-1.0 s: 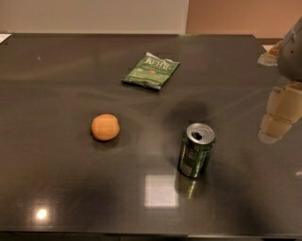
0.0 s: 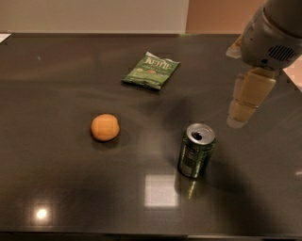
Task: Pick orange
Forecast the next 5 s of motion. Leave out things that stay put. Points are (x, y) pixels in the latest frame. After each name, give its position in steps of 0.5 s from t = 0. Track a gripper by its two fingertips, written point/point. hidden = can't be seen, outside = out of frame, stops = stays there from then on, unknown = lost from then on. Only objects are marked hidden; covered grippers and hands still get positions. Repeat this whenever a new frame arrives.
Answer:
orange: (105, 127) (105, 127) (105, 127) (105, 127) (105, 127) (105, 127) (105, 127) (105, 127) (103, 125) (106, 105) (109, 85)
robot gripper: (235, 124)/(230, 54) (202, 121)/(196, 54) (169, 122)/(164, 56) (148, 135)/(145, 72) (132, 143)/(130, 83) (118, 148)/(118, 90) (110, 154)/(111, 98) (107, 145)/(109, 114) (104, 138)/(107, 117) (107, 119)/(110, 97) (110, 99)/(113, 78)

